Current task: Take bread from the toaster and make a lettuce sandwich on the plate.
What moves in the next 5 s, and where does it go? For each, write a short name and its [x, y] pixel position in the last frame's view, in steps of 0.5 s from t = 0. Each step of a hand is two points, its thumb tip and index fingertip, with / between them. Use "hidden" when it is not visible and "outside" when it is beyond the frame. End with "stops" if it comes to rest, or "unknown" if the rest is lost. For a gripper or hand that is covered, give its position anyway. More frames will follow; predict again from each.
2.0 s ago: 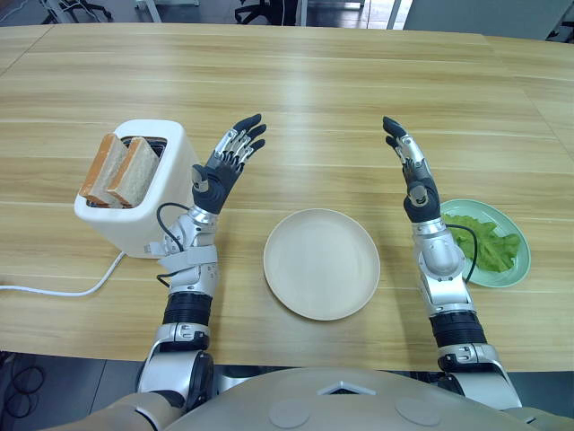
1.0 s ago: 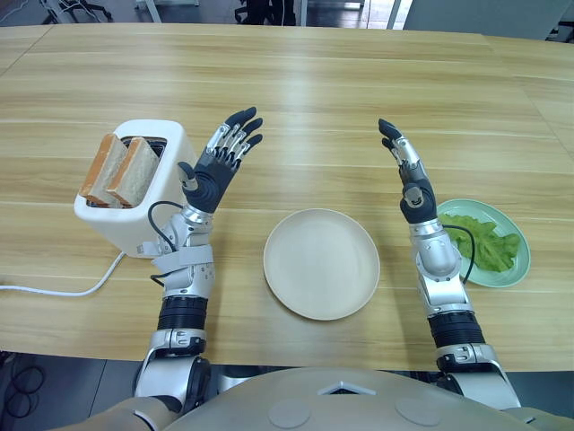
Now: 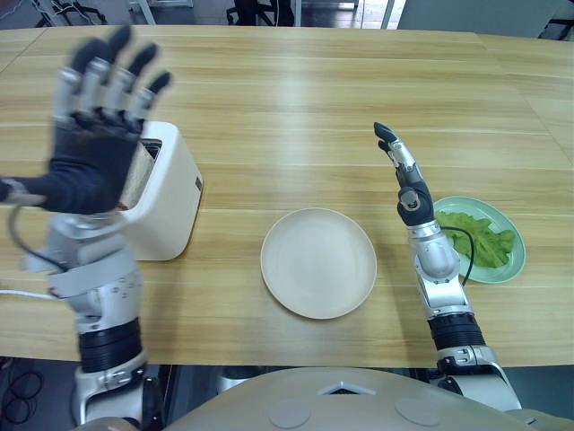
left robot hand: [0, 189]/[93, 41] [0, 198]/[13, 52] [56, 192]/[43, 110] [94, 202]/[73, 149] [106, 205]/[84, 155] [109, 203]/[87, 154] [107, 202]/[85, 152] [112, 202]/[91, 156] [117, 201]/[96, 160] [109, 197]/[86, 171] [94, 187]/[78, 163]

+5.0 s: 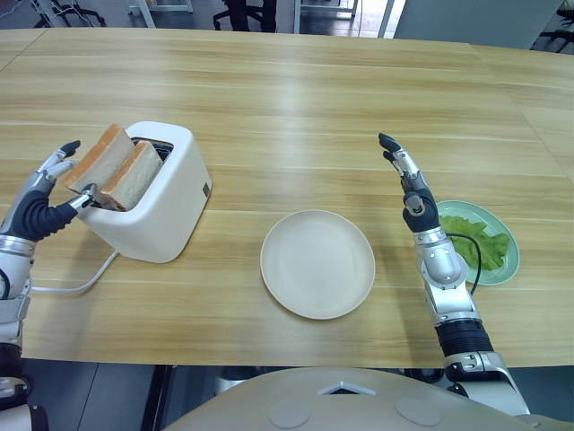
white bread slice: [103, 165] [96, 155] [83, 154] [118, 152] [189, 146] [274, 191] [293, 229] [312, 268] stops
green lettuce leaf: [470, 241] [470, 241] [470, 241] [470, 241] [470, 241] [471, 240] [474, 238] [476, 236] [476, 215] [459, 196] [372, 218]
left robot hand: [94, 187]/[78, 163] [74, 161]/[66, 138] [56, 134]/[51, 117] [92, 118]/[87, 101] [163, 109]/[158, 88] [269, 157]/[265, 136] [301, 201]/[301, 182] [334, 246]/[337, 228] [323, 212]/[342, 185] [303, 189]/[336, 143] [213, 178]/[224, 102]
right robot hand: [413, 197]/[380, 134] [413, 197]/[380, 134] [415, 196]/[385, 133] [429, 193]/[410, 133] [449, 189]/[447, 135] [459, 198]/[474, 156] [463, 216]/[473, 189] [467, 234]/[472, 221] [466, 217]/[471, 198] [447, 199]/[454, 177] [363, 222]/[358, 203]

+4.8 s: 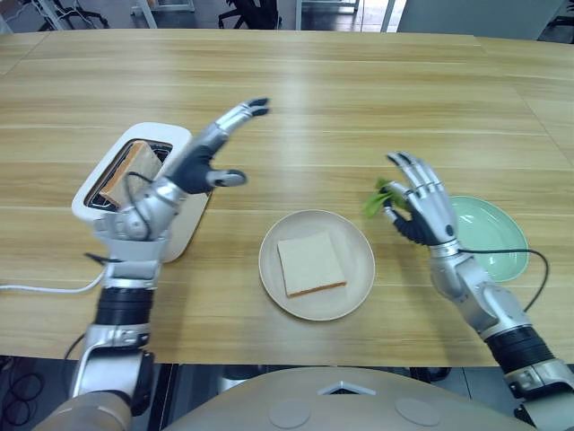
white bread slice: [132, 177] [130, 177] [131, 177] [133, 176] [135, 176] [135, 167] [131, 156] [126, 145] [199, 185] [272, 225] [293, 240]
green lettuce leaf: [398, 203] [333, 241] [307, 265] stops
left robot hand: [246, 179]/[268, 101] [164, 178]/[157, 104] [120, 183]/[95, 121] [127, 194]/[104, 145] [132, 198]/[121, 167] [126, 177]/[114, 153] [117, 152]/[103, 134] [108, 127]/[91, 117] [188, 164]/[178, 148] [267, 200]/[264, 179] [295, 215]/[294, 195]
right robot hand: [387, 207]/[384, 187] [327, 246]/[320, 228] [302, 281]/[292, 262] [300, 303]/[288, 263] [304, 304]/[285, 246] [306, 298]/[285, 238] [309, 290]/[290, 231] [312, 283]/[295, 224] [353, 255]/[344, 196] [394, 227]/[393, 168] [386, 249]/[376, 192]

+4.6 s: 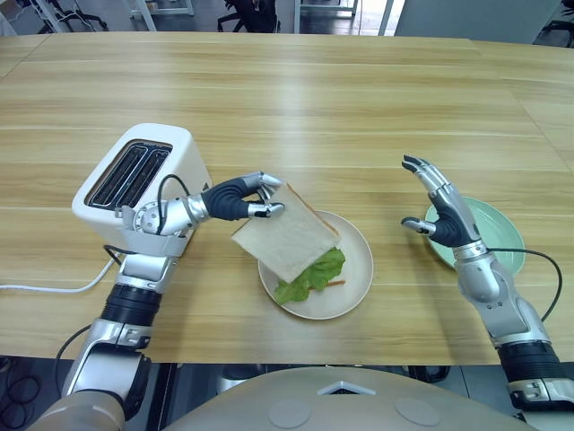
white bread slice: [309, 264] [311, 264] [313, 263] [313, 262] [310, 255] [309, 256] [312, 255] [312, 253] [310, 253] [311, 227] [311, 202]
white bread slice: [286, 233] [295, 242] [304, 251] [311, 257] [307, 252] [306, 253] [308, 246] [309, 240] [308, 241] [307, 215] [306, 189]
green lettuce leaf: [307, 268] [308, 268] [309, 268] [309, 267] [306, 262] [306, 262] [309, 259] [311, 256] [309, 257] [310, 230] [310, 204]
beige plate: [315, 266] [317, 265] [319, 264] [320, 262] [316, 258] [316, 259] [316, 258] [315, 257] [313, 258] [312, 231] [311, 204]
left robot hand: [283, 207]/[282, 185] [298, 217]/[297, 197] [312, 227]/[312, 210] [324, 232]/[324, 218] [327, 218]/[323, 207] [323, 159]/[334, 133] [280, 164]/[295, 155] [261, 246]/[272, 251] [274, 346]/[282, 346] [267, 286]/[279, 275] [260, 225]/[276, 204]
right robot hand: [402, 222]/[403, 163] [382, 256]/[370, 199] [362, 290]/[337, 235] [344, 316]/[309, 264] [331, 312]/[303, 263] [328, 312]/[303, 263] [339, 276]/[326, 253] [347, 290]/[341, 284] [347, 352]/[339, 348] [364, 300]/[350, 280] [382, 247]/[361, 212]

